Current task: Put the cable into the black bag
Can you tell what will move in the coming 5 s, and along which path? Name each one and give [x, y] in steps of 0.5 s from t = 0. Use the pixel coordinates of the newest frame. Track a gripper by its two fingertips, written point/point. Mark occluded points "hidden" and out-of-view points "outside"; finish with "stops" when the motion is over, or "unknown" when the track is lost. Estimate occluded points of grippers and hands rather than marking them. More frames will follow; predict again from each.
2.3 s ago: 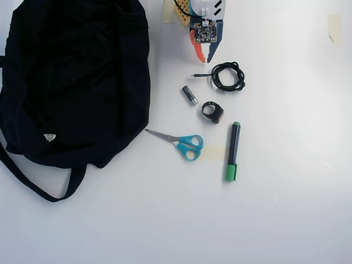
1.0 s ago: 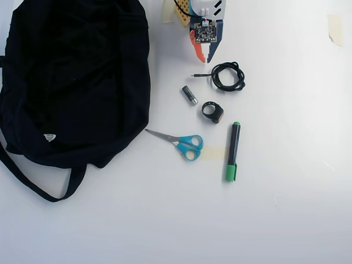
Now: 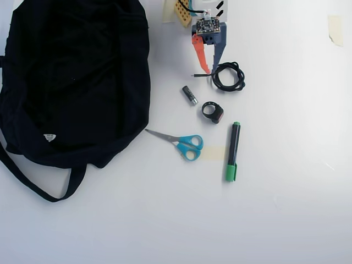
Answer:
gripper: [214, 77]/[214, 77] [231, 95]/[231, 95] [240, 137]/[240, 137] [230, 147]/[230, 147] [226, 148]/[226, 148] [223, 123]/[222, 123] [218, 86]/[218, 86] [229, 76]/[229, 76] [234, 72]/[228, 79] [232, 79]/[222, 91] [234, 85]/[225, 97]

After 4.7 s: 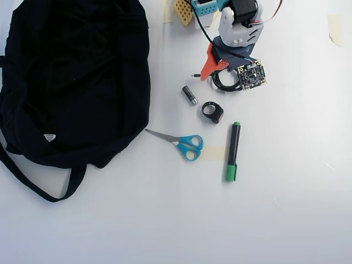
coiled black cable: [225, 76] [225, 76] [225, 76] [232, 77] [236, 80] [240, 83] [224, 76] [174, 80] [133, 70] [96, 52] [74, 41]
gripper: [232, 83]/[222, 95] [234, 88]/[225, 100] [231, 91]/[222, 103] [231, 93]/[230, 95] [234, 95]/[234, 95] [240, 92]/[240, 92] [223, 81]/[223, 81] [176, 85]/[176, 85] [88, 41]/[88, 40] [82, 43]/[61, 26] [187, 68]/[187, 68]

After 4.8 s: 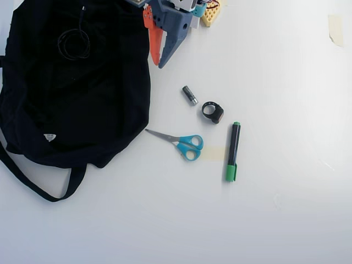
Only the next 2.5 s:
gripper: [159, 72]/[159, 72] [208, 68]/[208, 68] [204, 66]/[204, 66] stops

